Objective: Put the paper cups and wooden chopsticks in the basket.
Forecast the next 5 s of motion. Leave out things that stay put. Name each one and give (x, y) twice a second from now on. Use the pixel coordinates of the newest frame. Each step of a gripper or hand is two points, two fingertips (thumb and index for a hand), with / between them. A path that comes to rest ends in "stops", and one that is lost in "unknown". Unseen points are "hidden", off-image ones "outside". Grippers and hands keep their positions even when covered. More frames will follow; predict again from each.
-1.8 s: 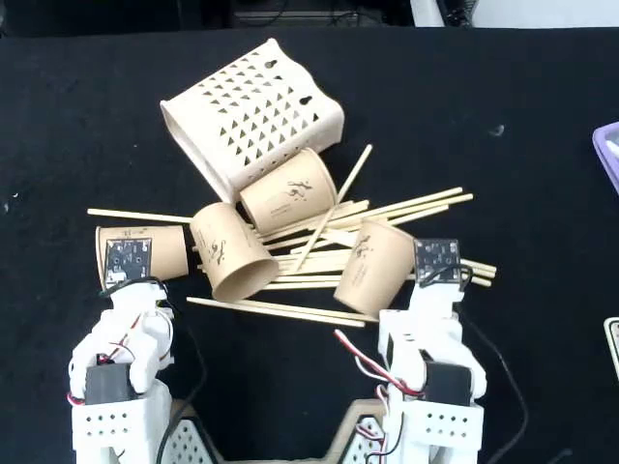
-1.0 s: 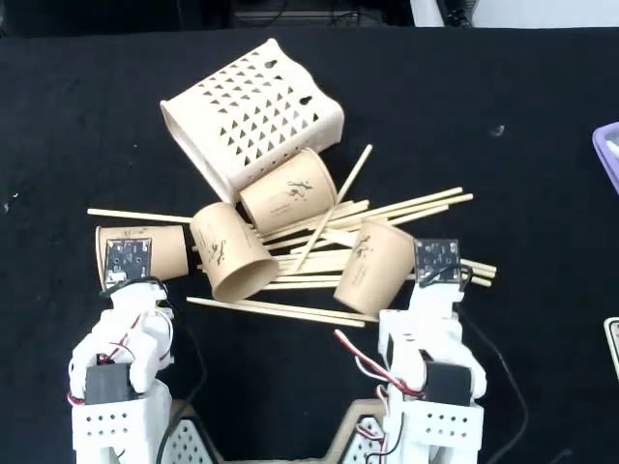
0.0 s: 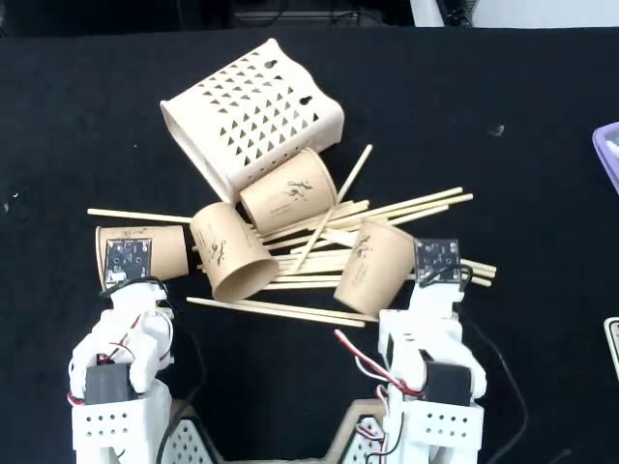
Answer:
left gripper: (141, 311)/(151, 311) (141, 311)/(151, 311) (141, 311)/(151, 311) (146, 310)/(162, 311) (146, 301)/(165, 302) (126, 257)/(141, 258) (65, 220)/(121, 215) (90, 185)/(142, 177) (126, 188)/(175, 178) (130, 191)/(179, 178) (157, 185)/(197, 162)
right gripper: (418, 309)/(427, 309) (442, 221)/(455, 223) (458, 188)/(502, 178) (414, 193)/(455, 184) (377, 198)/(416, 189) (369, 195)/(405, 186) (364, 191)/(399, 182) (378, 133)/(415, 129) (381, 89)/(418, 87) (366, 93)/(400, 85) (362, 91)/(396, 83)
hand on the right: outside outside outside outside outside outside outside outside outside (389, 462)/(357, 415) (371, 456)/(348, 408)

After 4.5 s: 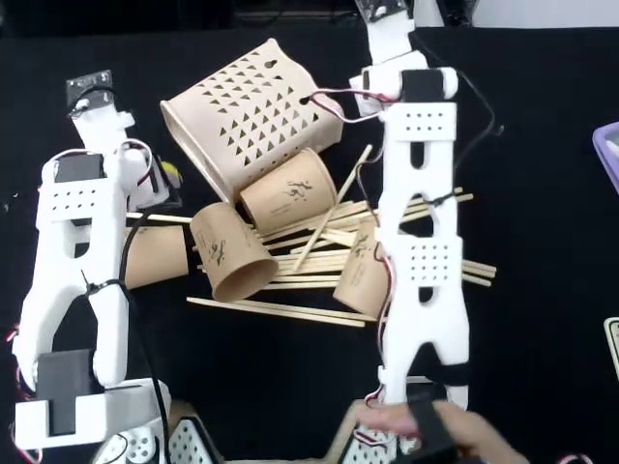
left gripper: (130, 191)/(179, 178) (157, 185)/(197, 162) (166, 186)/(202, 162) (166, 186)/(201, 162) (165, 189)/(193, 170) (162, 193)/(184, 182) (172, 193)/(196, 177) stops
right gripper: (366, 93)/(400, 85) (362, 91)/(396, 83) (345, 109)/(376, 100) (334, 116)/(365, 103) (350, 112)/(381, 102) (371, 106)/(402, 102) (334, 127)/(362, 110) (330, 134)/(355, 114) (362, 114)/(391, 102) (371, 112)/(404, 107) (349, 121)/(380, 113)
hand on the right: (389, 462)/(357, 415) (371, 456)/(348, 408) (363, 447)/(345, 419) outside outside (362, 452)/(375, 427) outside outside outside outside outside

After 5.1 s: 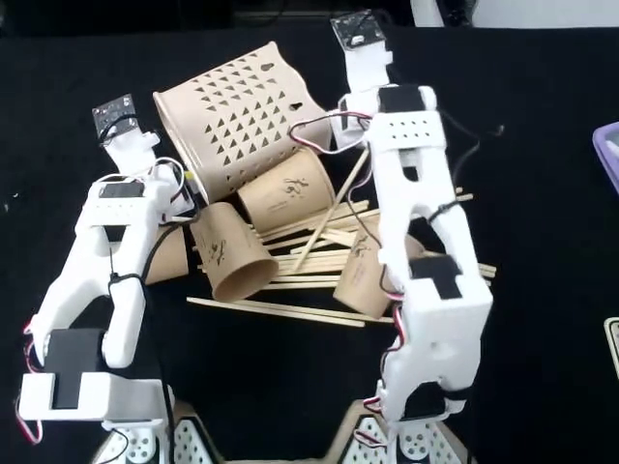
beige perforated basket: (242, 122) (242, 122) (242, 122) (242, 122) (242, 122) (251, 129) (274, 146) (291, 159) stops
brown paper cup: (232, 252) (232, 252) (232, 252) (232, 252) (232, 252) (235, 260) (243, 279) (253, 292) (261, 294) stops
brown paper cup: (287, 190) (287, 190) (287, 190) (287, 190) (287, 190) (298, 198) (324, 215) (343, 229) stops
brown paper cup: (377, 267) (377, 267) (377, 267) (377, 267) (377, 267) (380, 269) (388, 276) (396, 280) stops
pile of wooden chopsticks: (346, 242) (346, 242) (346, 242) (346, 242) (346, 242) (348, 245) (352, 252) (356, 257) stops
left gripper: (172, 193)/(196, 177) (155, 188)/(173, 170) (170, 188)/(187, 170) (159, 153)/(174, 133) (148, 118)/(162, 97) (153, 102)/(168, 82) (181, 114)/(201, 99) (198, 114)/(225, 103) (189, 111)/(220, 101) (164, 133)/(197, 120) (160, 142)/(191, 129)
right gripper: (342, 124)/(373, 114) (339, 116)/(369, 108) (334, 130)/(365, 120) (359, 143)/(390, 138) (385, 156)/(414, 156) (401, 164)/(430, 167) (404, 164)/(433, 168) (399, 157)/(428, 156) (379, 148)/(406, 135) (353, 150)/(377, 131) (345, 152)/(368, 132)
hand on the left: outside outside outside outside outside (96, 414)/(114, 418) (148, 444)/(166, 439) (179, 462)/(196, 451) outside outside outside

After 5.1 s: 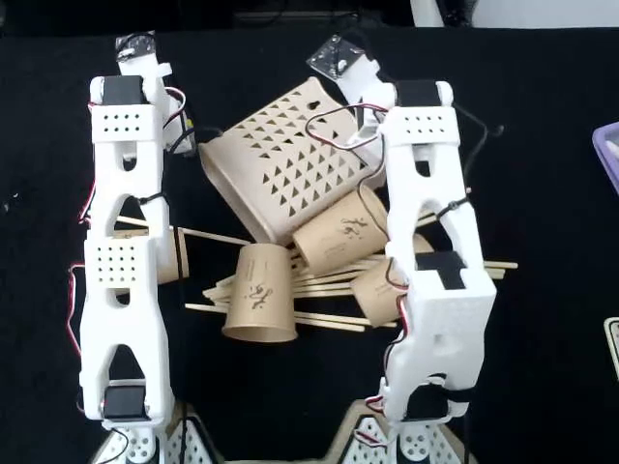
beige perforated basket: (293, 161) (292, 160) (292, 160) (289, 159) (275, 158) (250, 159) stops
brown paper cup: (261, 294) (261, 294) (261, 294) (261, 294) (254, 299) (237, 312) stops
brown paper cup: (344, 231) (344, 231) (344, 231) (342, 229) (339, 233) (332, 246) stops
brown paper cup: (400, 281) (400, 281) (400, 281) (400, 281) (403, 300) (411, 345) stops
wooden chopstick: (171, 228) (171, 228) (171, 228) (171, 228) (167, 234) (157, 249) stops
left gripper: (160, 143)/(191, 130) (135, 160)/(166, 149) (157, 178)/(182, 168) (168, 186)/(191, 178) (181, 189)/(204, 179) (174, 208)/(195, 198) (136, 172)/(157, 162) (143, 172)/(164, 162) (134, 146)/(160, 133) (125, 121)/(155, 104) (116, 95)/(151, 75)
right gripper: (344, 153)/(368, 132) (344, 159)/(368, 138) (344, 160)/(368, 139) (343, 162)/(366, 142) (343, 162)/(367, 142) (350, 155)/(375, 135) (363, 138)/(392, 128) (319, 174)/(348, 162) (331, 168)/(360, 158) (344, 162)/(373, 153) (356, 157)/(385, 149)

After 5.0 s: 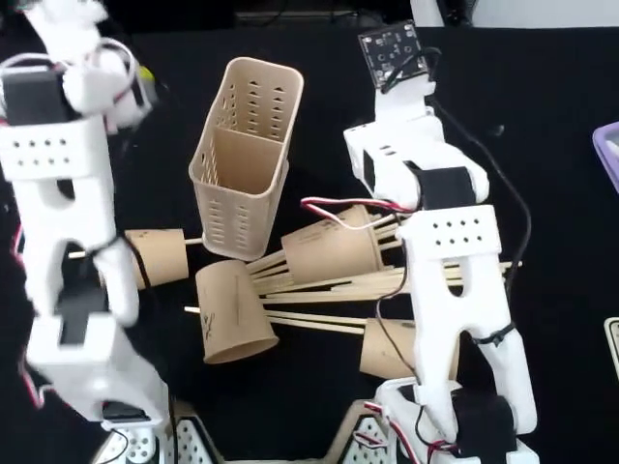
beige perforated basket: (246, 160) (247, 157) (252, 148) (252, 148) (251, 149) (251, 134) (254, 116) (247, 94) (241, 96) (248, 106) (257, 117)
wooden chopstick: (154, 246) (154, 245) (154, 241) (154, 241) (154, 241) (152, 234) (150, 224) stops
left gripper: (116, 95)/(151, 75) (159, 154)/(198, 148) (174, 150)/(209, 141) (179, 143)/(211, 136) (203, 155)/(228, 151) (215, 137)/(225, 140) (219, 118)/(229, 122) (212, 98)/(222, 102) (206, 100)/(216, 104) (212, 108)/(222, 113) (220, 117)/(230, 122)
right gripper: (356, 157)/(385, 149) (355, 160)/(384, 153) (353, 168)/(382, 160) (353, 168)/(382, 160) (353, 168)/(382, 160) (379, 162)/(408, 157) (382, 162)/(411, 157) (382, 162)/(411, 157) (382, 162)/(411, 157) (379, 124)/(409, 118) (372, 86)/(403, 79)

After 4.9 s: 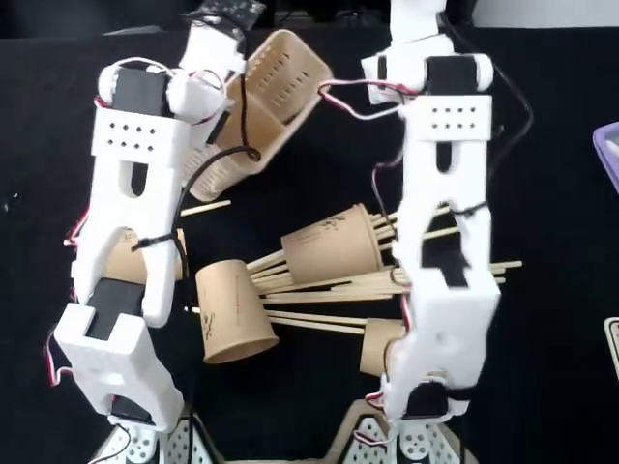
beige perforated basket: (255, 116) (263, 121) (271, 127) (268, 127) (268, 127) (268, 127) (269, 127) (265, 127) (257, 127) (262, 127) (270, 128)
wooden chopstick: (149, 219) (149, 226) (149, 232) stops
left gripper: (219, 116)/(228, 121) (227, 120)/(236, 125) (235, 124)/(245, 129) (232, 123)/(242, 128) (232, 123)/(242, 128) (233, 123)/(242, 128) (234, 123)/(244, 128) (229, 122)/(239, 127) (220, 120)/(229, 123) (226, 122)/(235, 126) (236, 126)/(245, 130)
right gripper: (375, 85)/(406, 79) (361, 90)/(392, 80) (346, 95)/(377, 81) (344, 79)/(379, 66) (335, 92)/(369, 77) (315, 105)/(347, 86) (311, 110)/(340, 90) (320, 109)/(350, 90) (327, 107)/(358, 89) (325, 102)/(357, 88) (321, 96)/(353, 88)

